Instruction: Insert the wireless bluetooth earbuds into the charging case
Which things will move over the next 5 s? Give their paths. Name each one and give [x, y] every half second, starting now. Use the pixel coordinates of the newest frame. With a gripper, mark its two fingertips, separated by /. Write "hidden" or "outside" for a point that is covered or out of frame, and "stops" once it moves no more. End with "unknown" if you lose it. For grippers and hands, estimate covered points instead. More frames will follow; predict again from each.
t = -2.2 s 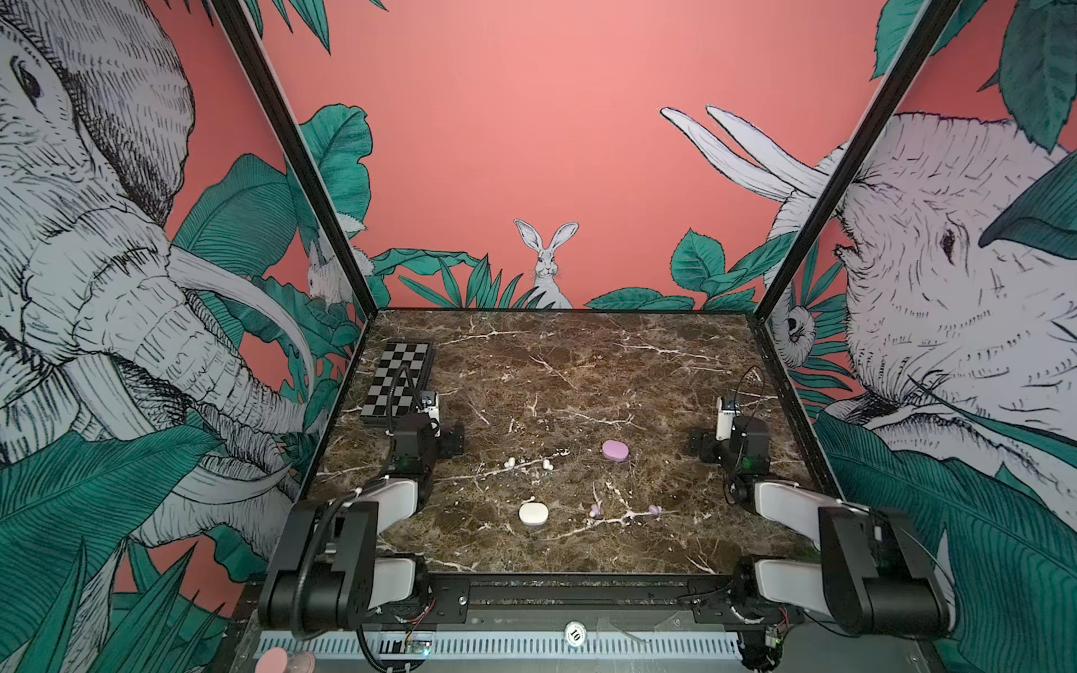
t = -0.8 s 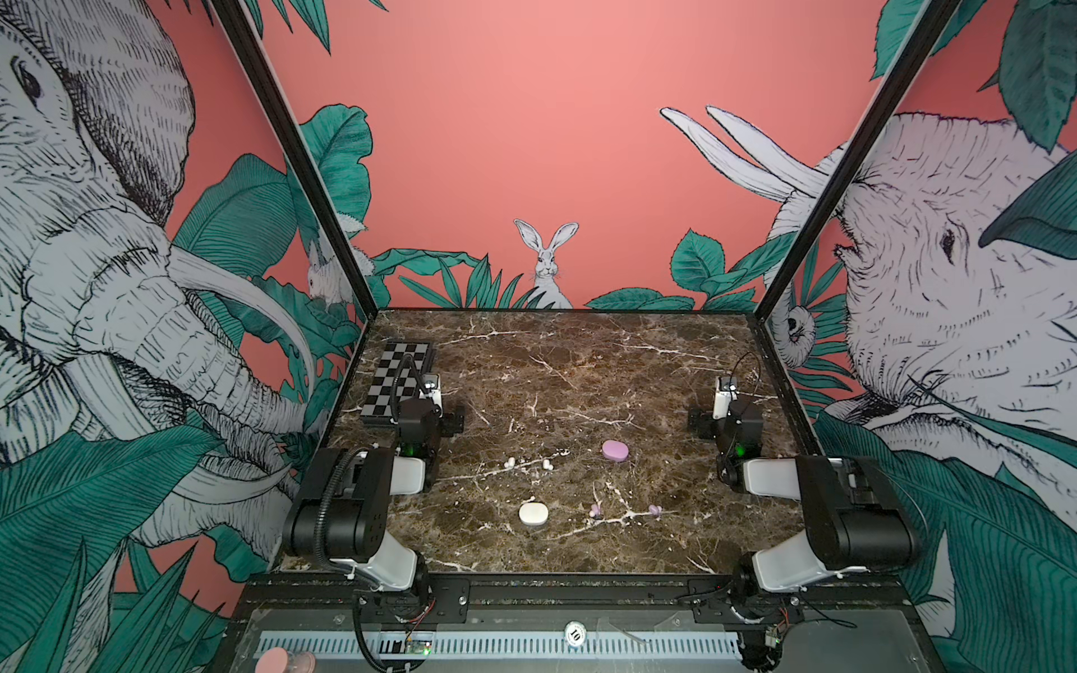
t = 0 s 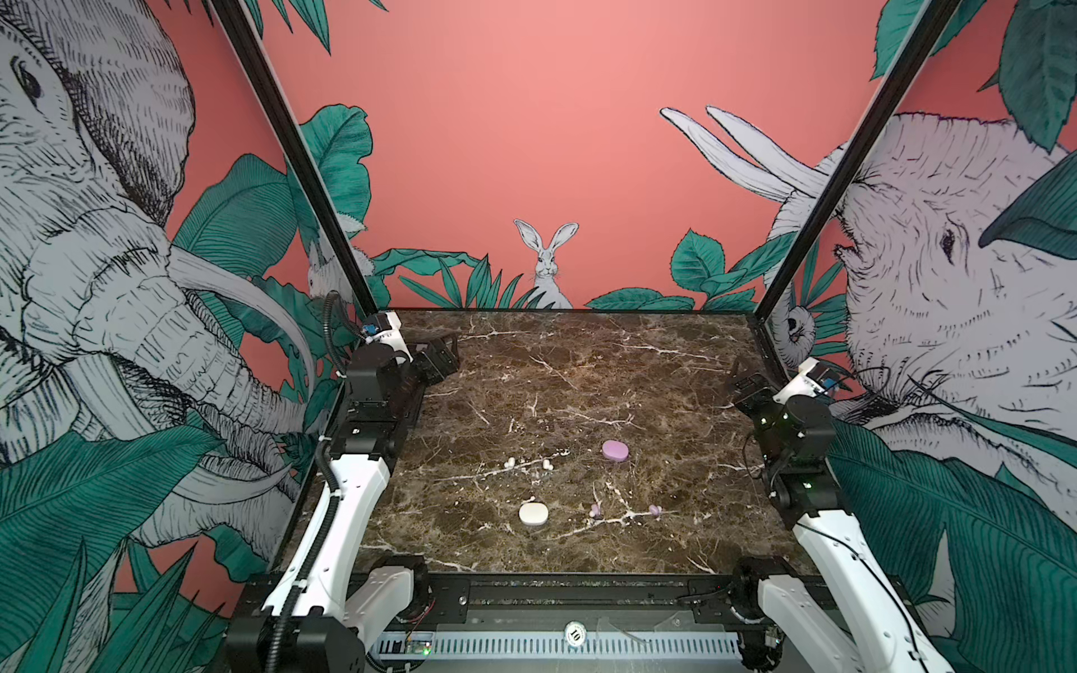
robot's left gripper: [416, 351]/[452, 335] [412, 392]/[451, 371] [446, 432]/[488, 418] [475, 475]/[519, 470] [488, 494]/[533, 491] [479, 488]/[525, 483] [460, 481]/[506, 472] [456, 502]/[502, 491] [421, 484]/[470, 473] [412, 479]/[461, 467] [411, 480]/[461, 467]
robot's right gripper: [738, 358]/[770, 382] [698, 376]/[733, 398] [675, 413]/[717, 425] [670, 424]/[716, 431] [663, 434]/[708, 438] [638, 445]/[683, 450] [611, 454]/[656, 459] [596, 461]/[641, 464] [548, 483]/[593, 486] [525, 497]/[571, 499] [511, 507]/[557, 510]

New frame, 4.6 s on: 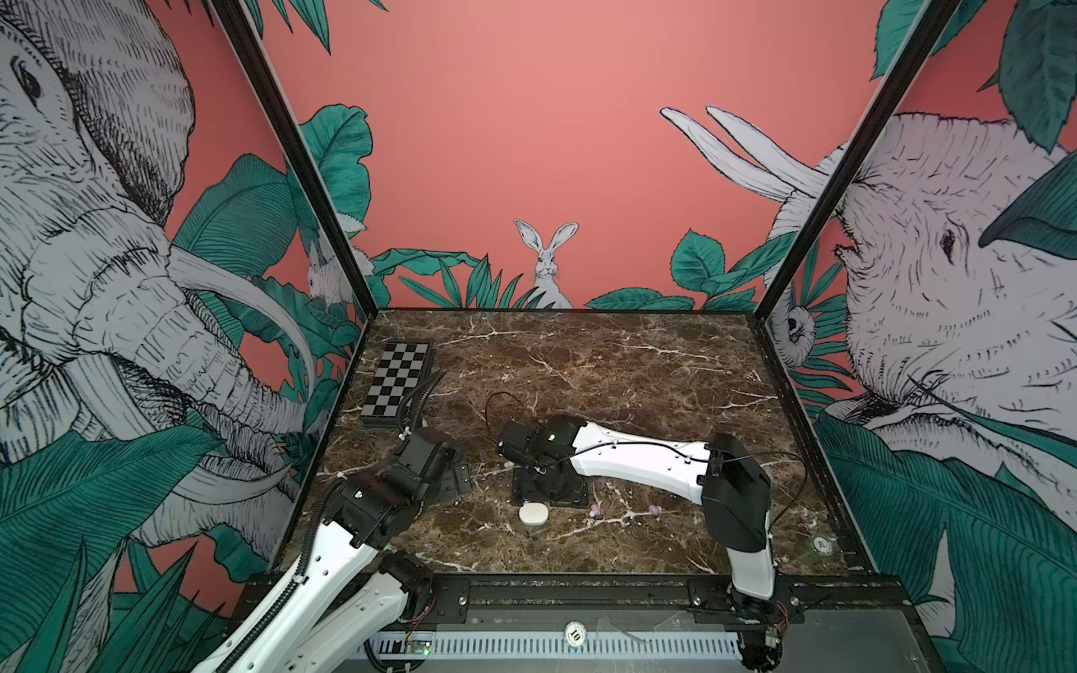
robot's right gripper: [524, 501]/[570, 503] [511, 510]/[557, 512] [509, 515]/[549, 518] [508, 517]/[546, 519] [510, 517]/[548, 519] stops

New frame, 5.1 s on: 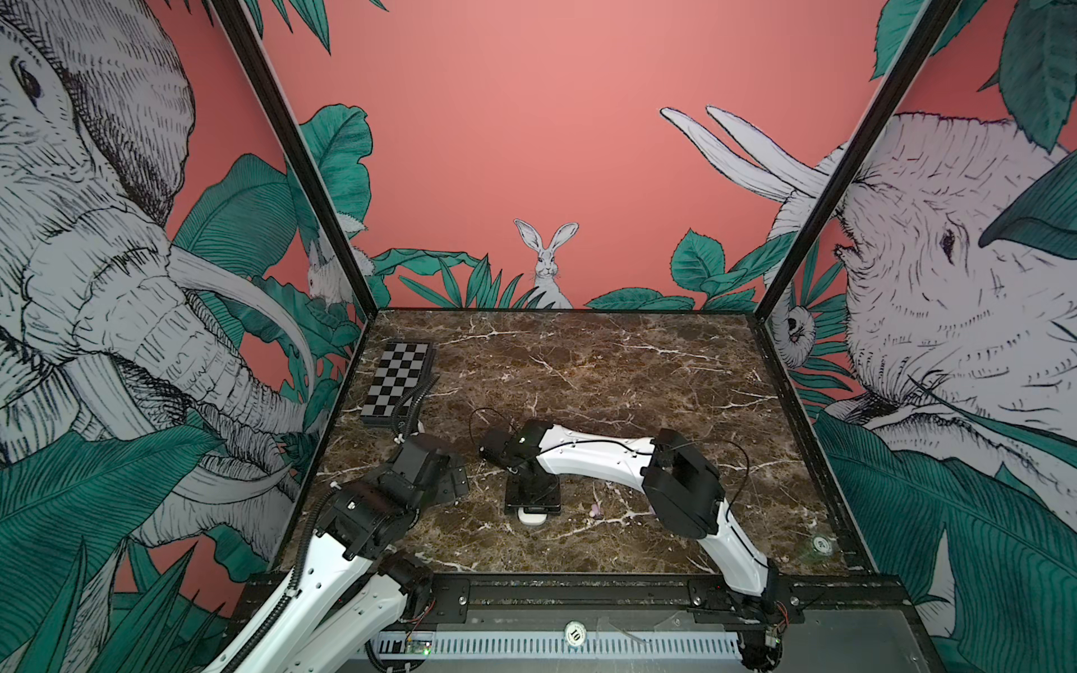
white charging case: [533, 513] [538, 499] [548, 482] [567, 458] [586, 434] [584, 437] [582, 441] stops
robot's left gripper: [410, 480]/[459, 466] [410, 479]/[459, 466] [455, 446]/[500, 447] [533, 426]/[557, 473] [555, 429]/[569, 480] [558, 426]/[571, 468] [564, 428]/[575, 466] [565, 436]/[574, 471] stops
robot's right gripper: [518, 516]/[547, 517] [521, 513]/[547, 514] [546, 462]/[573, 463] [574, 429]/[598, 428] [573, 440]/[592, 439] [568, 446]/[588, 446] [562, 453]/[581, 451] stops

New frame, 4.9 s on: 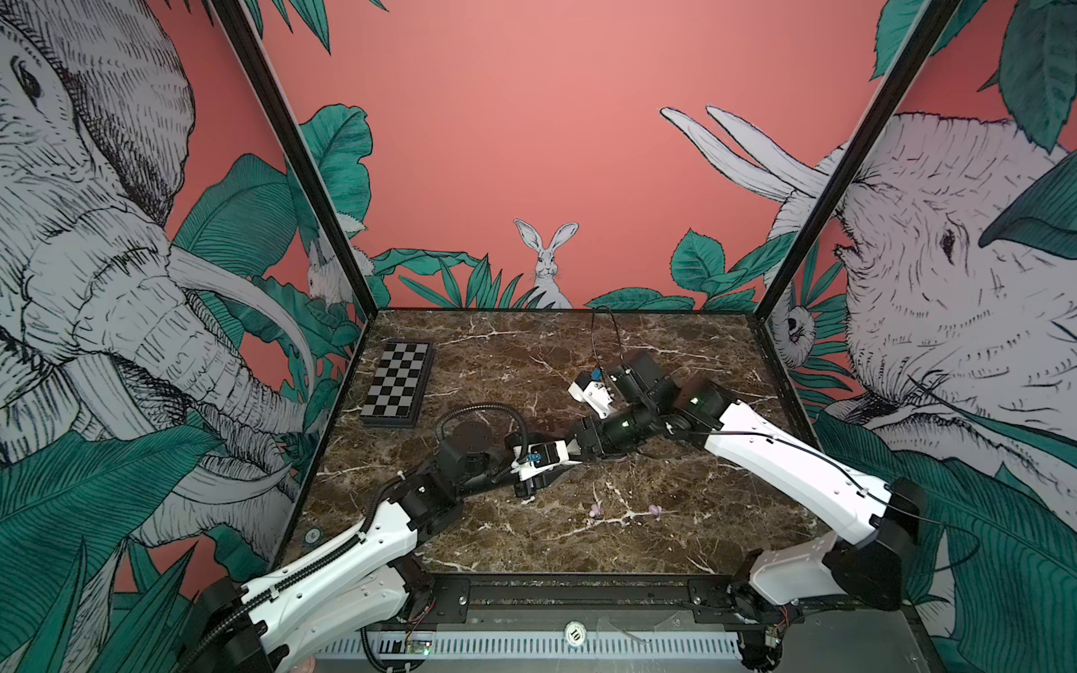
white charging case: [579, 448] [577, 449] [575, 451] [574, 455] [579, 468] [579, 477] stops
robot's left gripper: [567, 441]/[572, 467] [566, 443]/[572, 466] [566, 442]/[572, 464] [570, 448]/[575, 471] [578, 465]/[579, 487] [578, 473]/[579, 493] [578, 474]/[578, 494] [576, 470]/[577, 490] [573, 468]/[574, 489] [572, 473]/[573, 494] [572, 475]/[572, 497]
robot's right gripper: [558, 457]/[576, 455] [556, 457]/[575, 455] [552, 457]/[577, 454] [583, 441]/[612, 423] [588, 474]/[608, 436] [585, 493]/[602, 447] [583, 492]/[603, 447] [586, 483]/[609, 439] [588, 472]/[614, 429] [589, 468]/[613, 428] [584, 479]/[594, 455]

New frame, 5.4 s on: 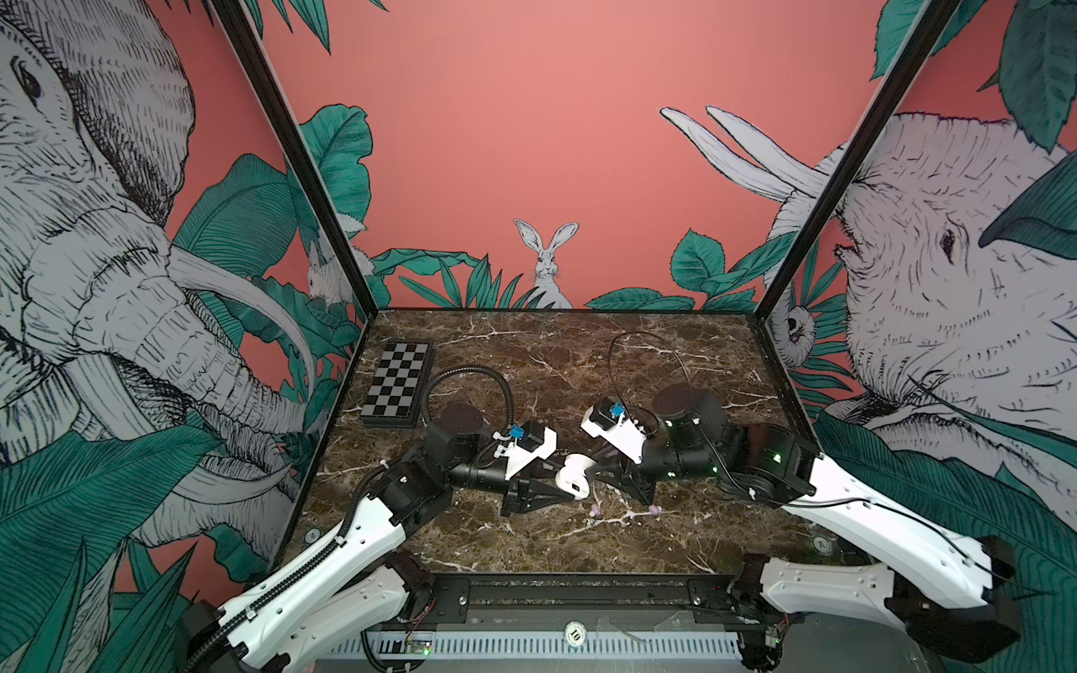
white charging case: [574, 476] [574, 469] [576, 458] [564, 419] [550, 405] [537, 410] [532, 422] [532, 433] stops
robot's left gripper: [572, 476]/[572, 498] [572, 480]/[571, 502] [561, 450]/[569, 505] [485, 403]/[527, 432] [423, 400]/[477, 409] [420, 398]/[474, 408] [418, 398]/[472, 408] stops
robot's right gripper: [585, 475]/[589, 464] [585, 471]/[586, 468] [585, 448]/[586, 446] [572, 401]/[573, 399] [552, 394]/[552, 392] [541, 398]/[541, 396] [533, 408]/[534, 406] [536, 422]/[536, 420] stops

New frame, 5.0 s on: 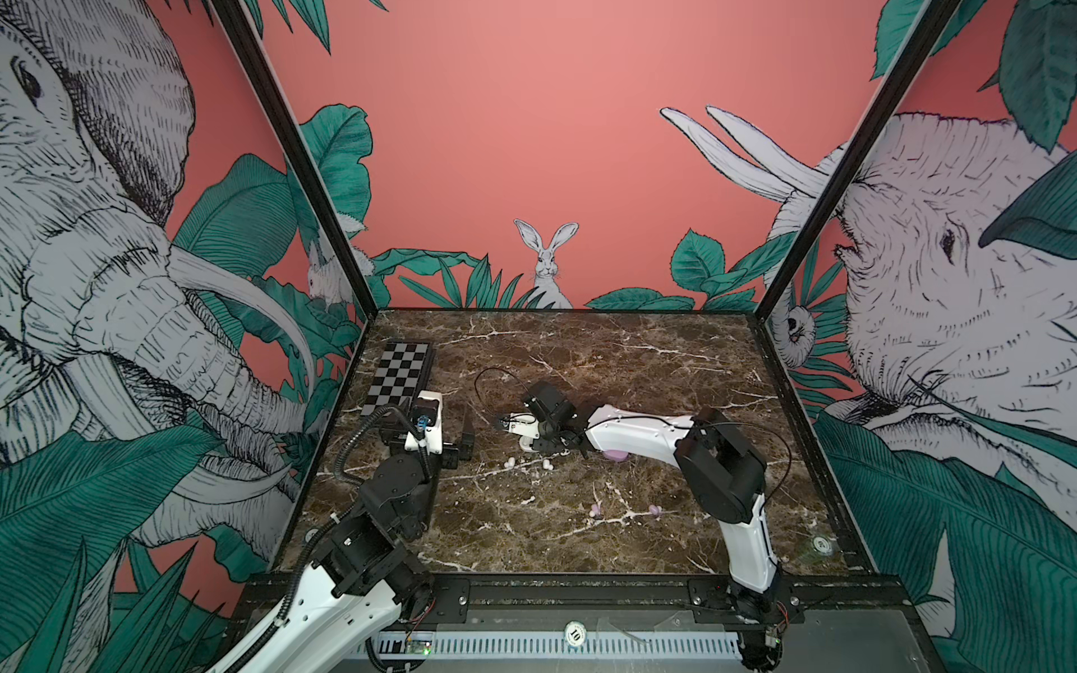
robot's left gripper: [411, 399]/[466, 407] [411, 399]/[467, 407] [413, 399]/[468, 407] [427, 407]/[478, 418] [406, 421]/[459, 424] [401, 420]/[455, 421] stops
robot's right gripper: [535, 427]/[535, 425] [534, 432]/[536, 418] [528, 426]/[541, 385] [539, 416]/[568, 379] [546, 448]/[577, 424] [541, 463]/[560, 451] [537, 455]/[551, 448] [538, 458]/[549, 453] [538, 462]/[549, 457] stops

